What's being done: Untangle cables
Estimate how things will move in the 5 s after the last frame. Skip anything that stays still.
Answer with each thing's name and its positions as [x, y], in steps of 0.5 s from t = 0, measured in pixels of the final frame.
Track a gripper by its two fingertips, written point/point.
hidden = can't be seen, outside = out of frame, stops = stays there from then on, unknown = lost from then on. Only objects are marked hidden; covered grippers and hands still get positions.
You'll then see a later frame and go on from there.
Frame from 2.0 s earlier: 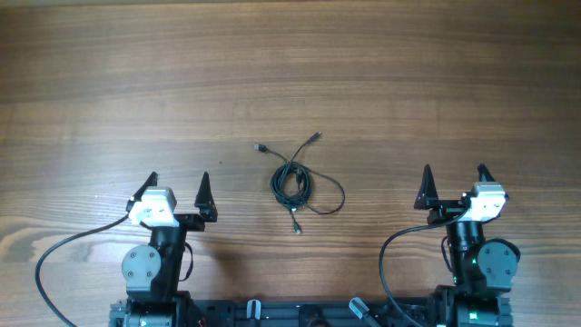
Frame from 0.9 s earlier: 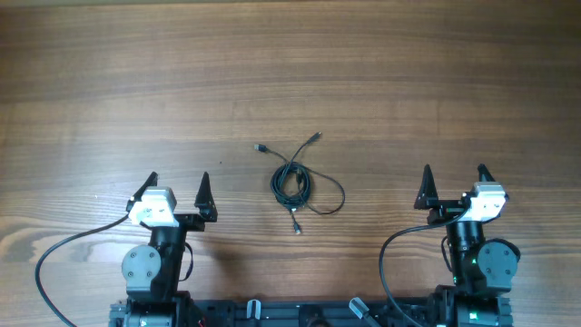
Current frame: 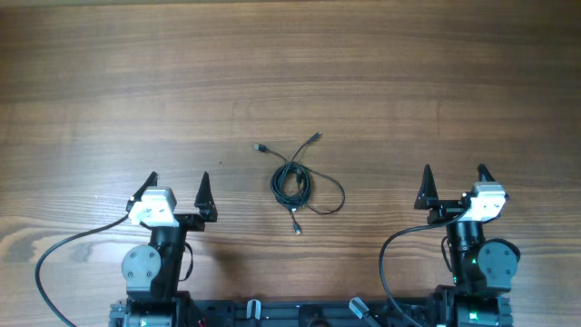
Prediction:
tangled black cable bundle: [294, 183] [294, 183] [294, 183] [294, 183] [294, 183] [294, 183] [294, 183] [280, 174] [273, 167] [284, 179] [286, 182]
robot's left gripper: [156, 173]/[204, 174] [150, 159]/[201, 164] [158, 127]/[205, 123] [208, 128]/[238, 116] [253, 174]/[275, 167] [260, 179]/[282, 171] [258, 195]/[277, 188] [268, 193]/[268, 193] [260, 161]/[260, 161] [276, 164]/[290, 163] [257, 193]/[286, 170]
robot's right gripper: [427, 167]/[478, 166] [427, 167]/[478, 166] [427, 167]/[477, 166] [427, 167]/[477, 166] [427, 167]/[477, 166] [427, 167]/[477, 166] [427, 167]/[477, 166] [427, 167]/[477, 166] [424, 167]/[474, 166] [400, 177]/[409, 179] [378, 189]/[387, 210]

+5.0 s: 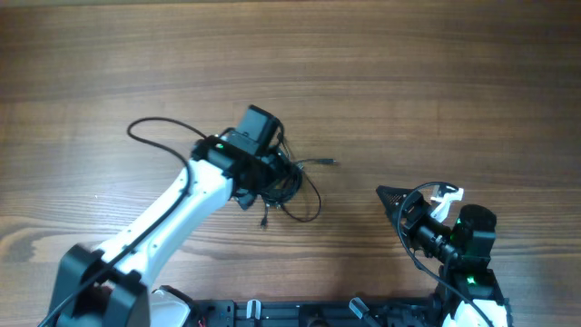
tangled black cable bundle: [286, 182] [286, 182] [286, 182] [290, 175] [294, 168] [299, 161] [317, 171] [292, 150] [277, 145] [269, 154] [275, 160]
robot's left gripper: [257, 193]/[286, 170] [288, 202]/[299, 177] [281, 209]/[291, 184] [268, 173]/[268, 172] [267, 166]/[267, 166] [274, 158]/[274, 158] [298, 165]/[298, 165] [293, 158]/[293, 158] [256, 151]/[256, 151] [254, 157]/[254, 157] [254, 164]/[254, 163]
robot's right gripper: [378, 189]/[387, 210] [372, 196]/[379, 219] [372, 197]/[380, 219] [370, 199]/[381, 217] [371, 185]/[385, 183] [357, 176]/[378, 161] [329, 199]/[342, 187] [306, 209]/[329, 189] [311, 183]/[342, 154] [290, 178]/[326, 143] [272, 202]/[302, 161]

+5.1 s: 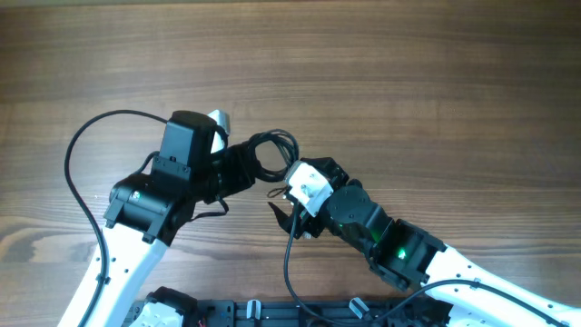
tangled black cable bundle: [277, 162] [279, 164] [285, 173] [282, 178] [291, 177] [293, 171] [289, 166] [295, 178] [304, 188] [314, 179] [322, 177]
robot's left gripper: [258, 165]/[258, 165] [259, 167]/[259, 167] [267, 174]/[267, 174] [259, 170]/[259, 170] [268, 169]/[268, 169] [302, 174]/[302, 174] [295, 167]/[295, 167] [287, 176]/[287, 176] [298, 180]/[298, 181] [229, 171]/[265, 146] [310, 161]/[318, 157]
robot's right gripper: [271, 203]/[301, 162] [291, 191]/[330, 156] [277, 204]/[304, 168] [281, 212]/[282, 212] [278, 199]/[278, 199] [296, 165]/[297, 165] [299, 159]/[329, 157] [311, 172]/[338, 148] [307, 170]/[307, 169] [339, 149]/[339, 149] [337, 157]/[338, 158]

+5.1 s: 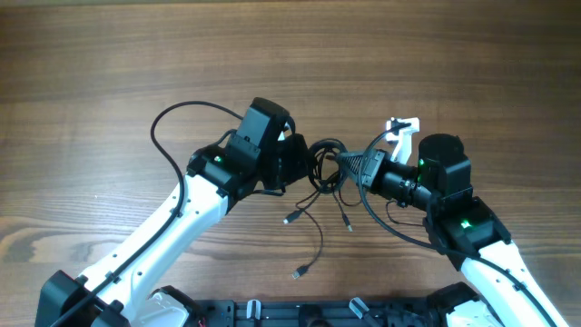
tangled black cable bundle: [324, 177] [297, 153] [289, 156] [274, 150] [292, 157] [299, 164] [299, 174] [296, 174] [296, 167] [298, 170] [289, 161]
robot's left gripper: [314, 162]/[315, 162] [281, 141]/[281, 141] [271, 147]/[271, 147] [242, 156]/[242, 156] [272, 149]/[272, 149] [290, 158]/[290, 158] [285, 141]/[287, 141] [228, 148]/[270, 134] [251, 165]/[278, 150] [288, 164]/[304, 156] [261, 153]/[262, 152]
robot's right gripper: [338, 158]/[338, 158] [317, 175]/[341, 172] [275, 191]/[294, 178] [276, 188]/[277, 187] [288, 175]/[289, 174] [300, 152]/[301, 152] [297, 192]/[298, 192] [296, 190]/[297, 189] [290, 174]/[290, 173] [288, 174]/[289, 173] [306, 189]/[308, 188]

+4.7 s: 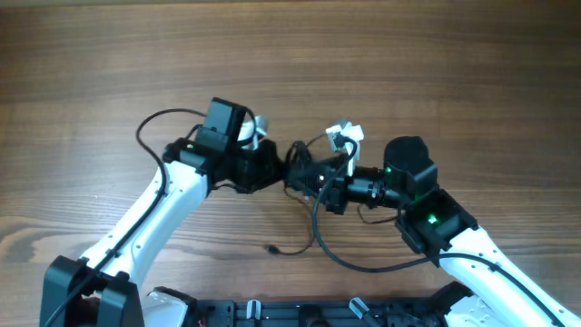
tangled black cable bundle: [299, 174] [283, 153] [299, 153] [297, 163] [238, 147] [254, 156] [241, 148] [243, 153] [254, 166] [260, 174] [260, 174]
robot's left gripper: [290, 173]/[291, 173] [264, 144]/[265, 144] [287, 153]/[288, 153] [295, 163]/[296, 163] [219, 133]/[219, 132] [238, 137]/[238, 137] [228, 126]/[228, 125] [242, 153]/[276, 141] [221, 171]/[255, 144] [188, 177]/[212, 139] [188, 177]/[212, 139]
robot's right gripper: [292, 175]/[292, 174] [303, 184]/[305, 183] [294, 178]/[296, 177] [293, 161]/[319, 156] [288, 184]/[316, 175] [265, 169]/[274, 166] [333, 172]/[334, 172] [343, 167]/[346, 168] [327, 167]/[332, 168] [251, 209]/[261, 198] [264, 170]/[276, 172]

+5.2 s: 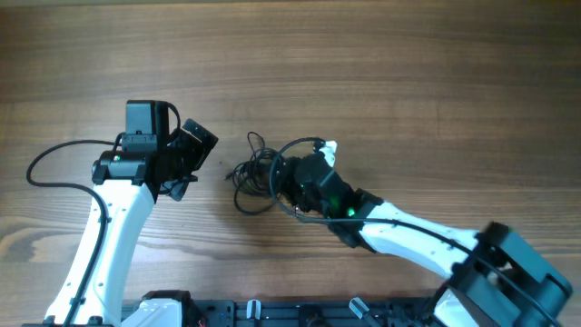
tangled black cable bundle: [260, 174] [262, 173] [271, 174] [290, 177] [295, 177] [277, 178] [233, 149] [255, 150] [260, 153] [268, 156] [275, 163]
robot's left gripper: [188, 177]/[212, 139] [188, 177]/[212, 139] [188, 177]/[212, 139] [250, 174]/[275, 162] [278, 181]/[299, 173] [258, 191]/[259, 190] [222, 148]/[222, 147] [239, 151]/[239, 151] [245, 153]/[246, 152] [260, 157]/[260, 157] [260, 173]/[261, 173]
robot's right gripper: [269, 166]/[276, 174] [268, 169]/[269, 173] [271, 163]/[271, 163] [290, 173]/[291, 173] [297, 167]/[297, 167] [356, 174]/[356, 174] [381, 165]/[397, 170] [296, 204]/[299, 188] [283, 175]/[286, 177] [281, 171]/[281, 171] [330, 176]/[330, 176]

